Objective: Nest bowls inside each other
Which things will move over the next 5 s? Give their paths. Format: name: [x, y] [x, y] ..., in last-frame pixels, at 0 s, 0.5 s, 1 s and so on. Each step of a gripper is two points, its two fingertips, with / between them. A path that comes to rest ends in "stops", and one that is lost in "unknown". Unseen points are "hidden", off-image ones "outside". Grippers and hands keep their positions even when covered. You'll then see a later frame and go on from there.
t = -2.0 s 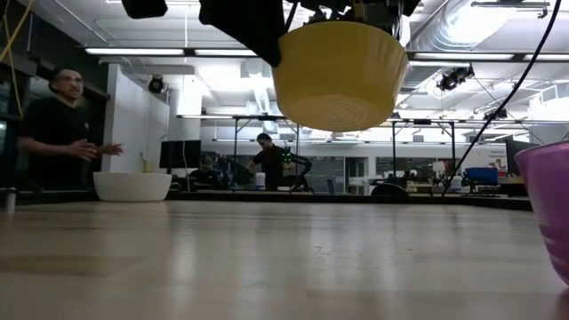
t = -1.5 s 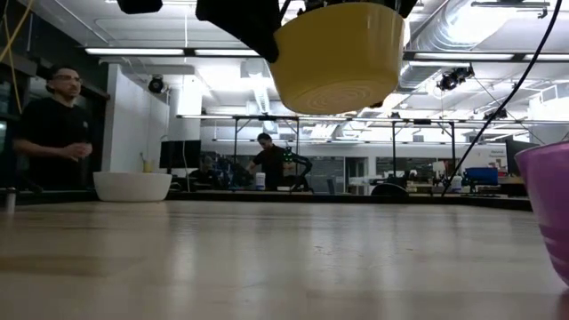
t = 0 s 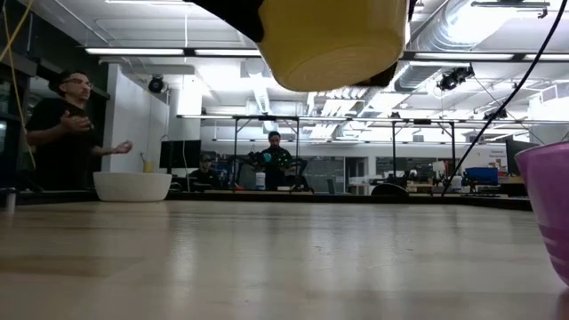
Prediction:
yellow bowl: [331, 30] [307, 67] [277, 110] [244, 153] [217, 153] [189, 148] [176, 131] [168, 132] [150, 148] [137, 144] [136, 154]
robot's left gripper: [265, 41]/[265, 41] [256, 54]/[256, 54] [251, 106]/[251, 106] [229, 147]/[229, 147] [203, 140]/[203, 140] [176, 145]/[176, 145] [170, 124]/[170, 124] [166, 127]/[166, 127] [152, 141]/[152, 141] [140, 138]/[140, 138] [139, 145]/[139, 145]
robot's right gripper: [361, 35]/[358, 66] outside/[361, 14] outside outside outside outside outside outside outside stops

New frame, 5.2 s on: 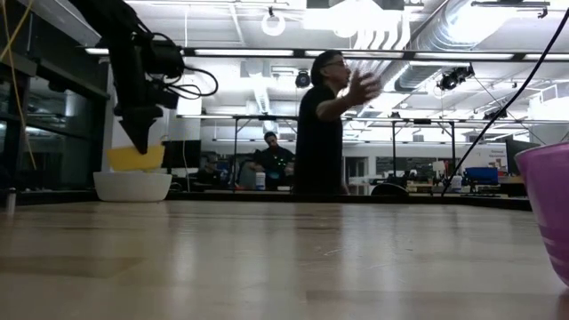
yellow bowl: [135, 157] [135, 165] [130, 173] [127, 179] [130, 179] [133, 181] hidden hidden hidden hidden hidden
robot's left gripper: [142, 152]/[142, 152] [142, 158]/[142, 158] [138, 169]/[138, 169] [132, 185]/[132, 185] [139, 178]/[142, 180] [139, 178]/[141, 180] [157, 161]/[158, 163] [166, 159]/[167, 160] [208, 98]/[203, 96] [205, 70]/[199, 65] [206, 26]/[200, 15]
robot's right gripper: outside outside outside outside outside outside outside outside [532, 13]/[524, 40] outside outside

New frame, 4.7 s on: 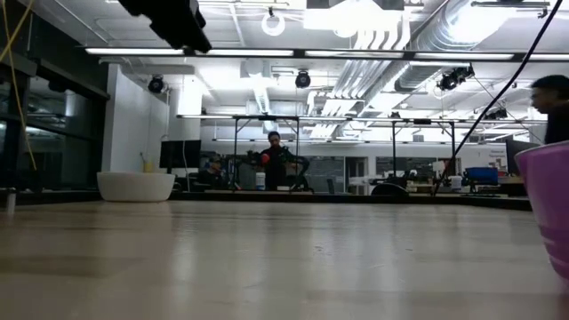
pink bowl: hidden hidden hidden hidden hidden hidden hidden hidden hidden [490, 9] [460, 5]
purple bowl: [560, 212] [560, 212] [560, 212] [560, 212] [560, 212] [560, 212] [544, 215] [532, 218] stops
robot's left gripper: [208, 47]/[203, 39] [204, 24]/[198, 13] [202, 26]/[196, 15] [201, 26]/[195, 15] [201, 26]/[195, 15] [201, 26]/[195, 15] [201, 26]/[195, 15] [196, 26]/[189, 14] [193, 16]/[182, 6] outside outside
robot's right gripper: outside outside outside outside outside outside outside outside outside [472, 41]/[472, 41] [436, 42]/[436, 42]

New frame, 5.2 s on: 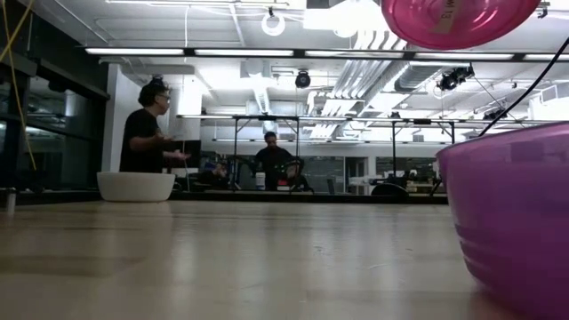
pink bowl: [461, 5] [466, 12] [439, 32] [411, 52] [384, 72] [375, 71] [369, 60] [359, 48] [350, 42] [336, 44] [292, 75]
robot's left gripper: outside outside outside outside outside [321, 36]/[307, 36] [311, 36]/[310, 36] [308, 34]/[308, 34] [284, 41]/[284, 41] [279, 40]/[279, 40] [244, 65]/[244, 65]
robot's right gripper: [437, 42]/[437, 42] [435, 51]/[435, 51] [401, 43]/[401, 43] [380, 72]/[380, 72] [371, 111]/[371, 111] [358, 109]/[358, 109] [349, 102]/[349, 102] [345, 91]/[345, 92] [341, 57]/[339, 75] [372, 15]/[368, 43] [434, 27]/[429, 55]

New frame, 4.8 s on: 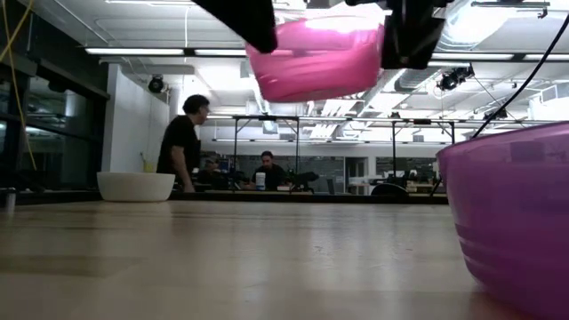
pink bowl: [316, 59] [256, 100] [186, 104] [146, 124] [143, 152] [141, 164] [139, 176] [138, 180] stops
robot's left gripper: [268, 44]/[268, 44] [227, 87]/[227, 87] [180, 92]/[180, 92] [150, 114]/[150, 114] [150, 144]/[150, 144] [149, 163]/[149, 163] [150, 170]/[151, 171] [151, 158]/[153, 158] [173, 110]/[172, 108] [172, 54]/[166, 48] [157, 43]/[151, 35]
robot's right gripper: [407, 41]/[402, 65] outside/[496, 24] outside outside outside outside outside outside outside/[528, 32] outside/[563, 88] outside

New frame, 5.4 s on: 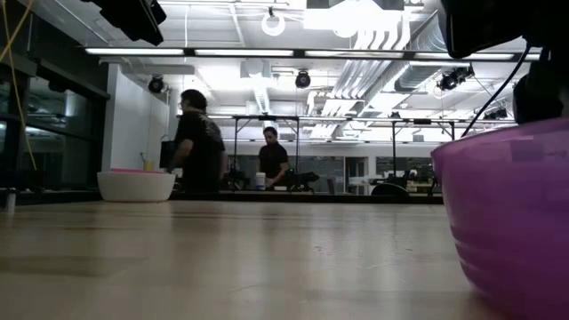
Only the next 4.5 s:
purple bowl: [527, 218] [527, 218] [527, 218] [529, 217] [532, 194] [497, 122] [413, 68] [342, 60] [319, 54] [317, 58]
robot's left gripper: [161, 39]/[154, 31] [160, 39]/[153, 31] [160, 39]/[153, 31] [159, 36]/[152, 28] [159, 36]/[152, 28] [157, 32]/[150, 24] outside outside outside outside
robot's right gripper: outside outside outside outside outside [509, 179]/[508, 179] [393, 116]/[393, 117] [347, 121]/[347, 121] [323, 108]/[323, 108] [317, 105]/[317, 105]

